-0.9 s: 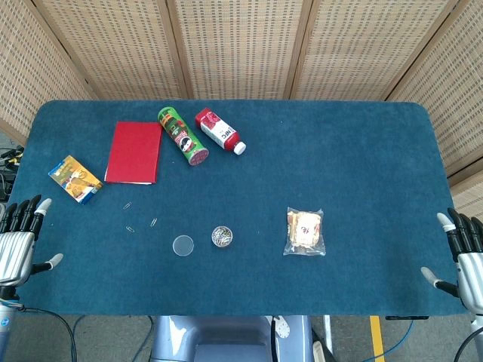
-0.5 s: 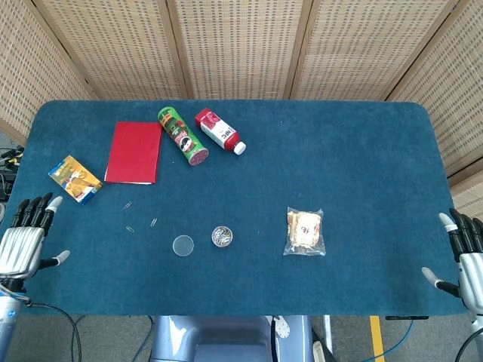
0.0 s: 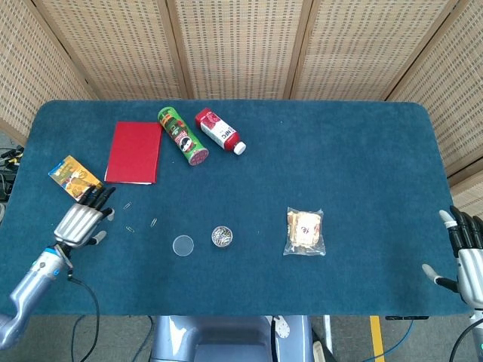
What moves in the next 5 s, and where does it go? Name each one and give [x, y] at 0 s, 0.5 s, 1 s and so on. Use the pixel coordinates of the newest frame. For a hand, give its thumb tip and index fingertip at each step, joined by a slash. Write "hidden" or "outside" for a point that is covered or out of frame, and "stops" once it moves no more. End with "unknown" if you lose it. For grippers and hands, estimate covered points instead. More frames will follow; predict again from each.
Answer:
small paper clip: [130, 229] [130, 229] [130, 229] [130, 229] [130, 229] [130, 229] [131, 230] [132, 228] [154, 221] [201, 224] [217, 235]
left robot hand: [105, 232]/[111, 218] [117, 233]/[123, 223] [123, 234]/[128, 225] [127, 233]/[130, 227] [128, 233]/[131, 228] [129, 232]/[131, 228] [129, 232]/[131, 228] [131, 229]/[132, 227] [152, 221]/[154, 218] [199, 224]/[201, 221] [214, 235]/[217, 232]

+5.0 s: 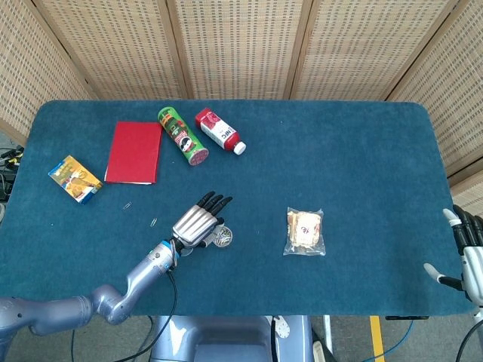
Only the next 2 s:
left robot hand: [214, 235]/[217, 232] [220, 238]/[222, 235] [217, 245]/[241, 204] [176, 223]/[193, 176] [63, 243]/[47, 187]

